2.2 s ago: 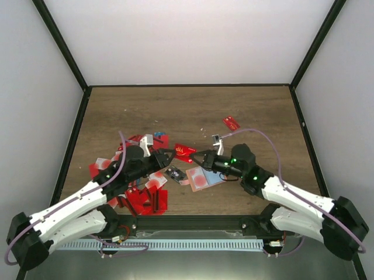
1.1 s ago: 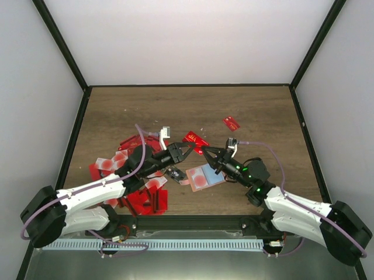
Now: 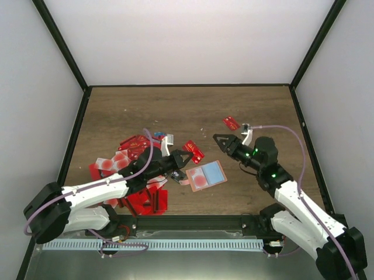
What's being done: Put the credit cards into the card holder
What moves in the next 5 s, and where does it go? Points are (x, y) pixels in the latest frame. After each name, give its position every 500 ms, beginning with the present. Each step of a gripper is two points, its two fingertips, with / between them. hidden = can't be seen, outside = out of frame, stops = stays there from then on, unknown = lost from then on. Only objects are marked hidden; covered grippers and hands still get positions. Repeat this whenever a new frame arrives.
red VIP credit card: (193, 152) (197, 166) (199, 175) (201, 175) (202, 176) (201, 178) (202, 179) (203, 181) (203, 184) (206, 183) (207, 182)
pink card holder with blue sleeves: (206, 176) (207, 176) (207, 176) (207, 176) (206, 176) (205, 177) (205, 179) (205, 181) (206, 183) stops
robot's left gripper: (193, 154)/(193, 154) (197, 172)/(197, 172) (199, 176)/(199, 176) (201, 177)/(201, 177) (203, 176)/(203, 176) (201, 179)/(201, 179) (201, 180)/(201, 180) (202, 182)/(202, 182) stops
robot's right gripper: (214, 136)/(220, 141) (218, 161)/(229, 165) (218, 166)/(229, 171) (217, 168)/(227, 172) (215, 170)/(224, 175) (215, 172)/(224, 176) (214, 172)/(223, 177) (214, 173)/(223, 177) (213, 173)/(222, 177) (213, 172)/(220, 174) (213, 171)/(219, 173)

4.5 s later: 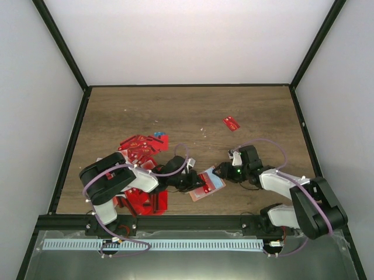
red VIP credit card: (206, 183) (207, 182) (208, 181) (206, 182) (201, 183) (193, 185) stops
pink card holder with blue sleeves: (206, 184) (205, 184) (204, 184) (201, 184) (195, 185) (188, 187) stops
robot's left gripper: (205, 184)/(205, 184) (204, 183)/(204, 183) (206, 182)/(206, 182) (204, 183)/(208, 181) (194, 183)/(206, 181) (182, 185)/(196, 184) (181, 183)/(181, 183) (183, 185)/(183, 185) (184, 186)/(184, 186) stops
robot's right gripper: (213, 172)/(220, 174) (213, 171)/(219, 173) (215, 174)/(220, 177) (213, 174)/(218, 177) (213, 177)/(218, 179) (212, 172)/(219, 174) (208, 173)/(213, 174) (204, 178)/(209, 180) (203, 178)/(208, 180) (200, 183)/(205, 184) (198, 185)/(204, 187)

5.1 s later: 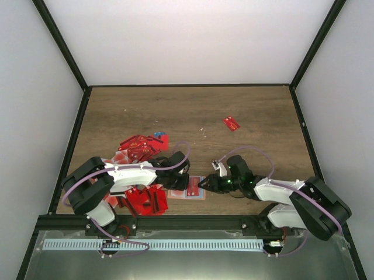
red VIP credit card: (193, 186) (193, 186) (194, 186) (196, 187) (195, 185) (185, 185) (181, 185) stops
red credit card with black stripe: (161, 200) (161, 200) (161, 200) (161, 200) (161, 200) (161, 200) (161, 200) (161, 200) (161, 200) (165, 202) (169, 202)
robot's left gripper: (187, 186)/(187, 186) (187, 186)/(187, 186) (187, 186)/(187, 186) (191, 186)/(191, 186) (194, 184)/(194, 184) (170, 178)/(176, 178) (147, 186)/(160, 185) (146, 196)/(158, 194) (147, 197)/(156, 196) (156, 200)/(164, 199) (158, 203)/(165, 203)
robot's right gripper: (198, 185)/(204, 187) (197, 186)/(203, 187) (195, 185)/(200, 186) (194, 183)/(199, 184) (194, 182)/(199, 183) (181, 179)/(186, 180) (171, 180)/(178, 180) (181, 185)/(188, 185) (174, 197)/(181, 196) (173, 199)/(180, 198) (174, 204)/(181, 203)

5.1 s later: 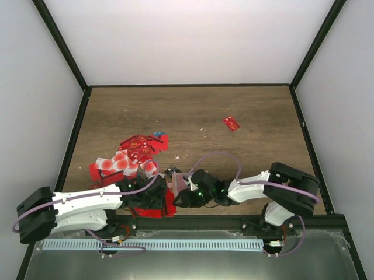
red credit card with black stripe: (169, 202) (168, 200) (167, 199) (166, 198) (166, 198) (166, 197) (165, 197) (169, 194) (181, 185) (186, 182) (186, 183)
robot's left gripper: (156, 202)/(164, 202) (162, 204)/(165, 204) (162, 204)/(164, 204) (159, 203)/(163, 203) (160, 202)/(164, 202) (165, 200)/(167, 200) (166, 200)/(166, 200) (168, 195)/(168, 195) (178, 182)/(178, 182) (183, 177)/(183, 177) (184, 179)/(184, 179)
robot's right gripper: (173, 204)/(181, 204) (168, 205)/(175, 206) (167, 206)/(174, 207) (165, 206)/(171, 207) (164, 207)/(170, 208) (164, 207)/(170, 208) (165, 206)/(171, 207) (172, 192)/(178, 192) (195, 169)/(202, 170) (199, 171)/(207, 172) (200, 173)/(208, 174)

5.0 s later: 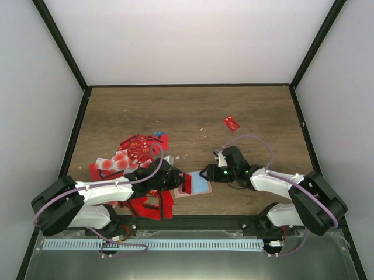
red credit card with black stripe: (186, 183) (188, 184) (190, 183) (192, 182) (194, 182) (196, 183) (198, 184) stops
robot's left gripper: (184, 180)/(184, 180) (185, 181)/(185, 181) (187, 180)/(187, 180) (189, 179)/(189, 179) (190, 179)/(190, 179) (192, 180)/(192, 180) (194, 182)/(194, 182) (195, 182)/(195, 182) (196, 183)/(196, 182) (189, 185)/(196, 181) (186, 178)/(189, 177)
robot's right gripper: (200, 174)/(208, 174) (200, 176)/(208, 177) (200, 176)/(207, 177) (202, 178)/(209, 179) (203, 180)/(209, 182) (202, 181)/(209, 182) (202, 181)/(209, 182) (203, 182)/(209, 184) (203, 182)/(209, 184) (204, 182)/(210, 184) (202, 179)/(209, 180)

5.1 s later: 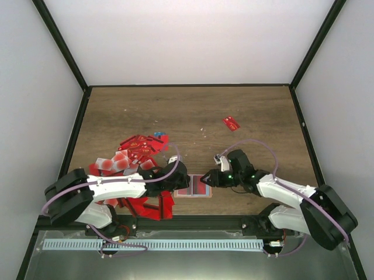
red VIP credit card: (184, 186) (184, 186) (184, 186) (184, 186) (184, 186) hidden (174, 186) (172, 185) hidden hidden hidden
pink card holder with blue sleeves: (193, 185) (193, 185) (193, 185) (193, 185) (193, 186) (190, 186) (186, 187) (182, 186) (183, 186) (185, 186) (188, 185)
red credit card with black stripe: (199, 185) (200, 185) (200, 185) (200, 185) (199, 185) (196, 184) (187, 185) (178, 184) (174, 184) (176, 183) (180, 182)
robot's left gripper: (187, 179)/(190, 178) (194, 183)/(194, 183) (195, 185)/(195, 185) (196, 184)/(196, 184) (196, 184)/(196, 184) (194, 184)/(194, 184) (189, 179)/(189, 179) (169, 172)/(170, 172) (156, 176)/(159, 175) (163, 184)/(166, 184) (173, 185)/(175, 184)
robot's right gripper: (201, 179)/(207, 180) (201, 181)/(207, 182) (201, 183)/(207, 184) (201, 183)/(207, 184) (200, 182)/(206, 184) (197, 183)/(202, 184) (192, 184)/(197, 185) (176, 180)/(181, 181) (166, 181)/(171, 182) (178, 186)/(184, 186) (185, 182)/(192, 182)

